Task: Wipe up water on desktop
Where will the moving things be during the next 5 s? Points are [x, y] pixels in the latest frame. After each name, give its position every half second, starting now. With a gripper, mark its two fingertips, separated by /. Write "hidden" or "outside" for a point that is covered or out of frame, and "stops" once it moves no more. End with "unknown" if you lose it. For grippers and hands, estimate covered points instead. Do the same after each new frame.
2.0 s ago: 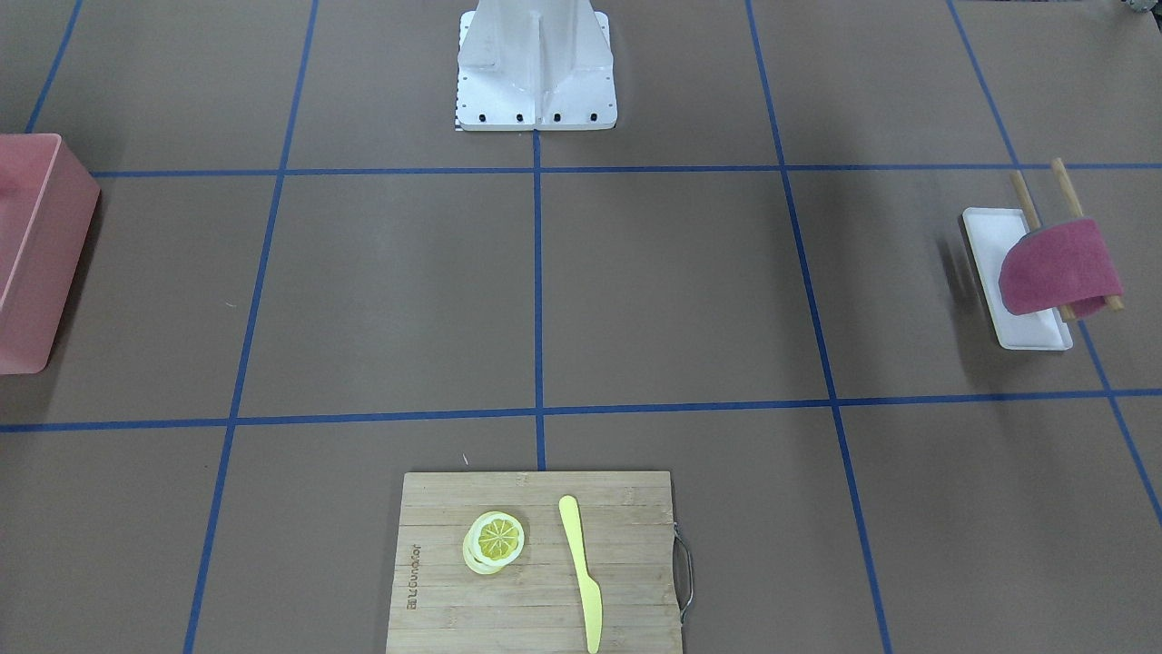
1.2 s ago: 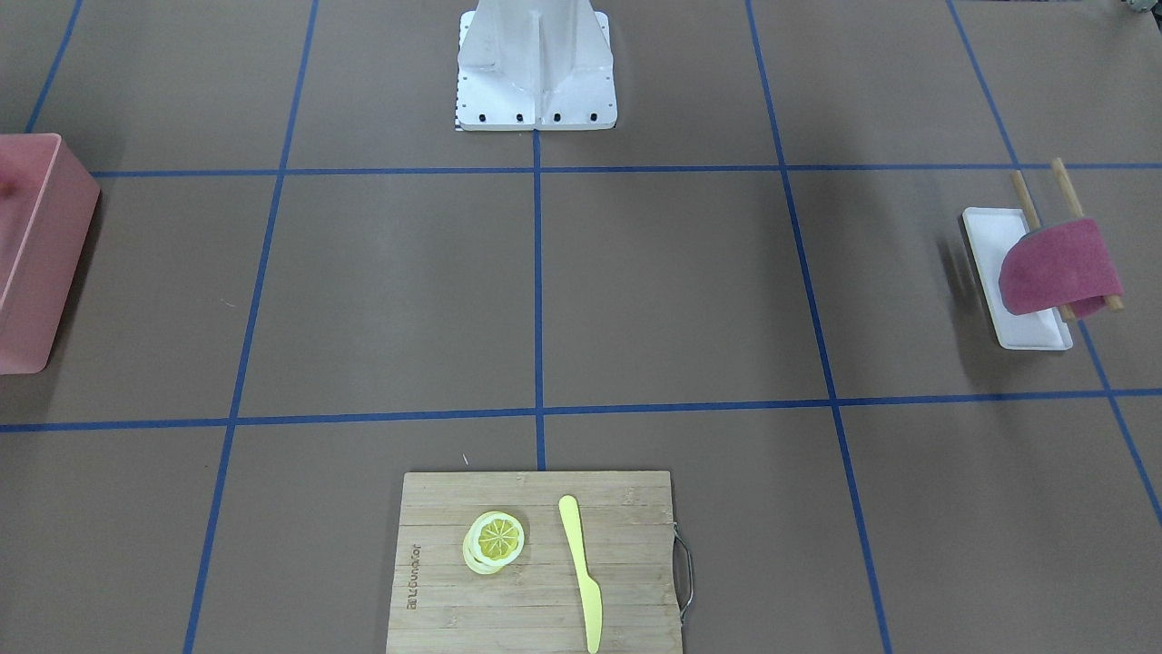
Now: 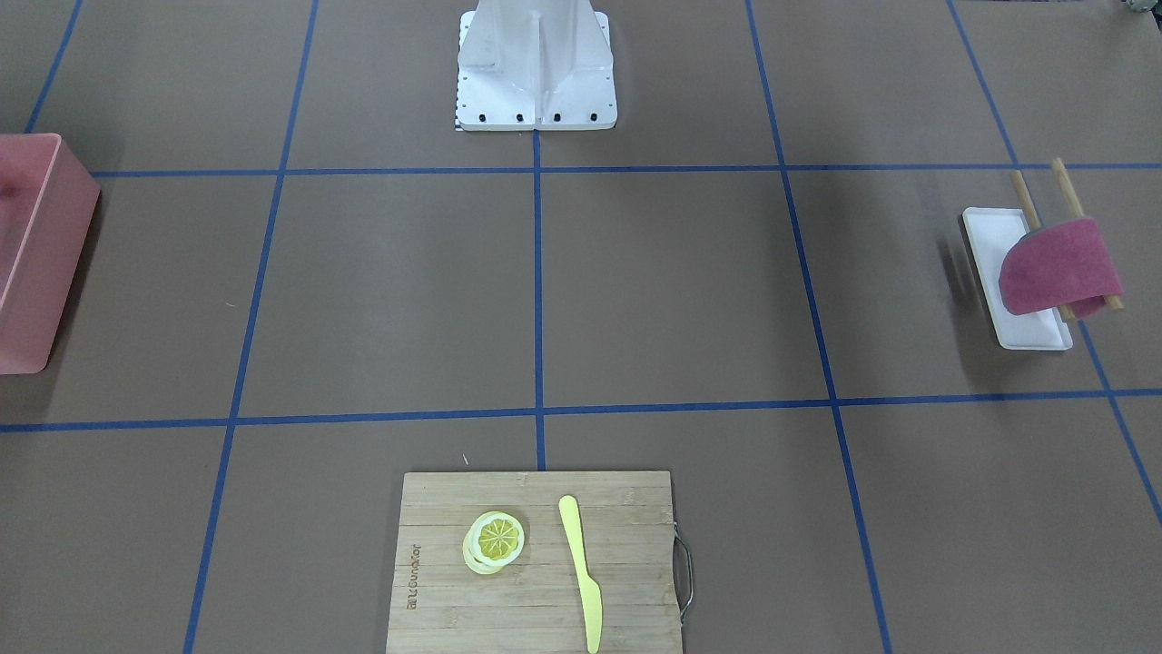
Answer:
robot's left gripper: outside outside outside outside/[1132, 250] [1150, 262]/[1097, 254] [1133, 266]/[1096, 260] [1121, 268]/[1102, 265] [1121, 269]/[1102, 266] [1114, 268]/[1108, 267] stops

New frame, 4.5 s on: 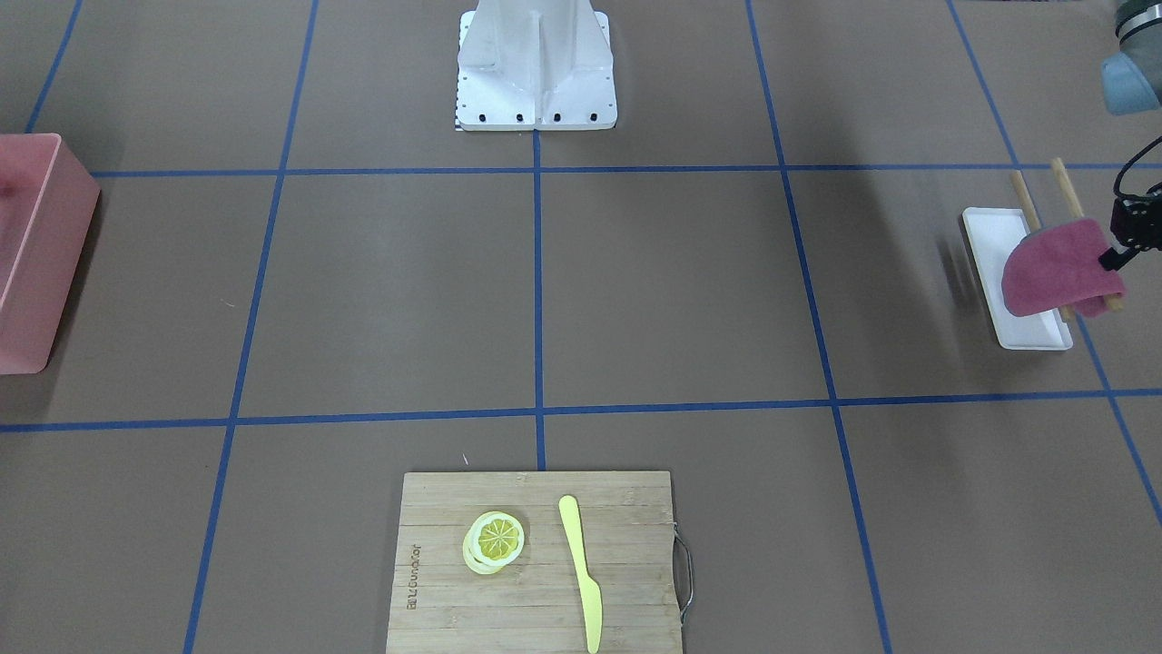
pink cloth: [1062, 269] [1070, 285] [1066, 301] [946, 317] [826, 333] [716, 334] [624, 307] [560, 288] [534, 278] stops
robot's left gripper: [1110, 267]/[1109, 267] [1112, 270]/[1111, 270] [1113, 296]/[1112, 295] [1077, 321]/[1075, 321] [895, 336]/[894, 336] [733, 331]/[732, 331] [628, 304]/[628, 305] [572, 272]/[571, 272] [554, 263]/[553, 263] [556, 266]/[556, 266] [553, 278]/[552, 278]
robot's right gripper: outside outside outside outside [6, 331]/outside [255, 316]/[183, 356] [482, 255]/[416, 300] [535, 248]/[475, 283] [548, 232]/[487, 265] [553, 221]/[491, 256] [555, 214]/[492, 249]

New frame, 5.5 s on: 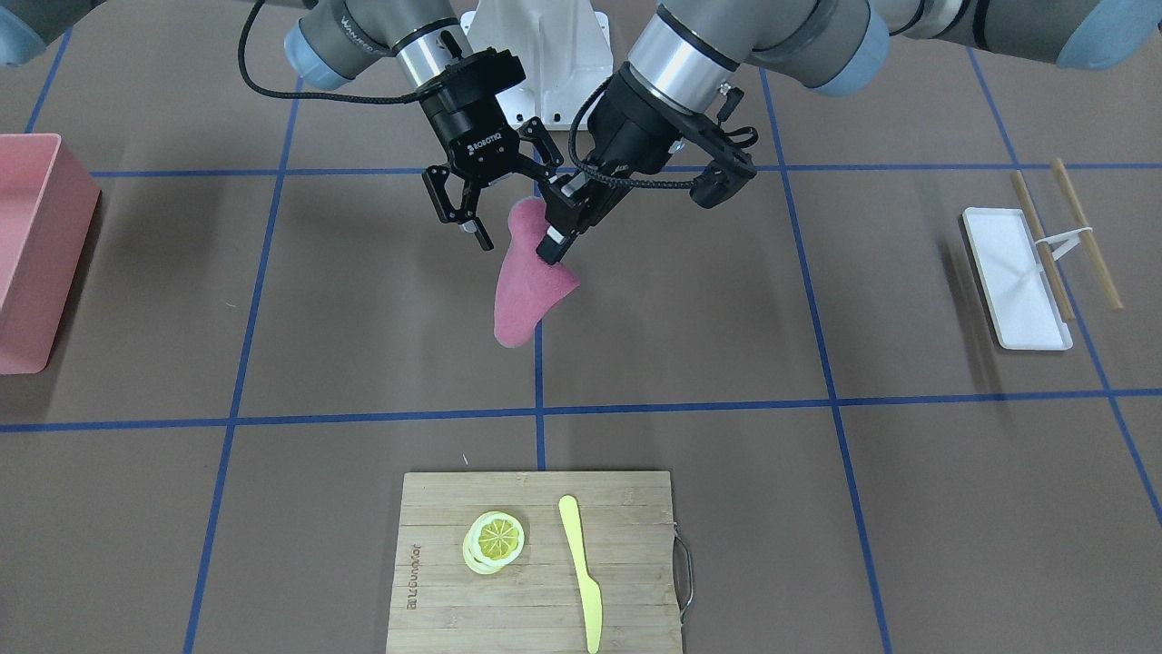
pink cloth: [528, 278] [528, 261] [516, 248] [513, 242] [517, 244] [514, 247] [507, 239] [486, 252] [429, 278] [317, 314] [225, 343]
robot's left gripper: [545, 260]/[544, 261] [543, 240]/[542, 240] [525, 215]/[524, 215] [529, 218]/[528, 218] [532, 220]/[531, 220] [536, 224]/[535, 224] [590, 243]/[558, 251] [707, 271]/[654, 282] [837, 316]/[771, 312] [1020, 349]/[933, 334] outside/[1140, 339]
robot's right gripper: [555, 216]/[492, 250] [547, 226]/[481, 258] [541, 234]/[482, 262] [534, 242]/[490, 264] [511, 258]/[503, 261] [502, 260]/[495, 263] [500, 252]/[493, 256] [488, 258]/[481, 261] [450, 286]/[442, 290] [371, 312]/[362, 316] [193, 333]/[183, 335]

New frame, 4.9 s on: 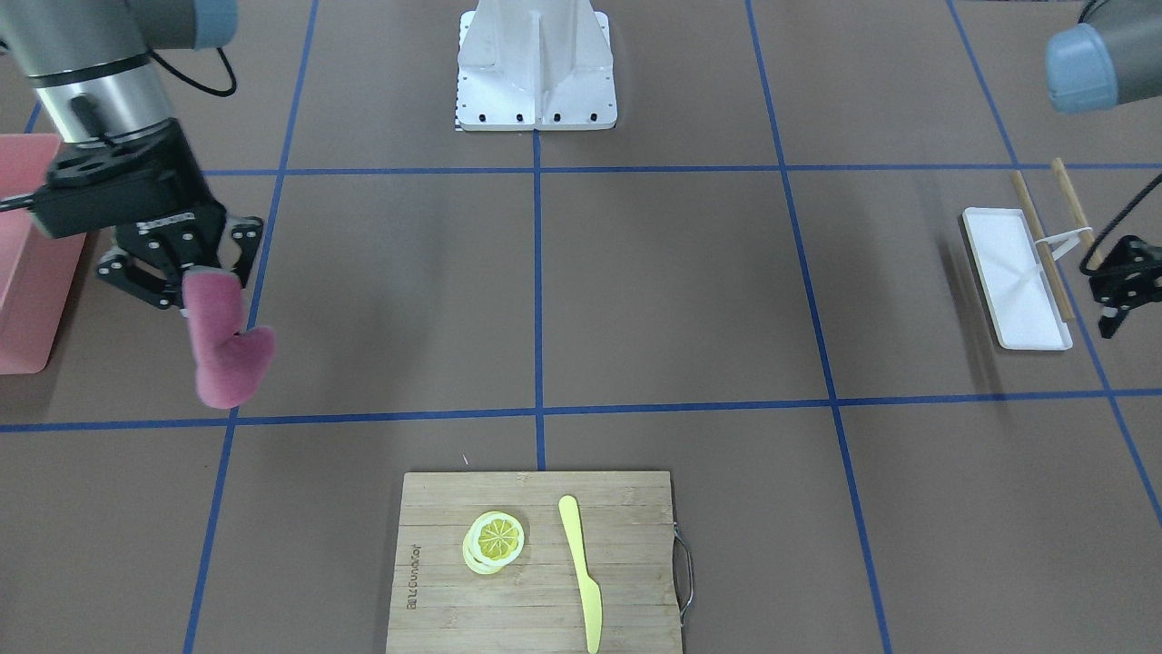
robot's left gripper: outside/[1102, 338] outside outside outside outside outside stops
robot's right gripper: [237, 332]/[227, 334] outside outside outside outside outside outside outside outside outside outside

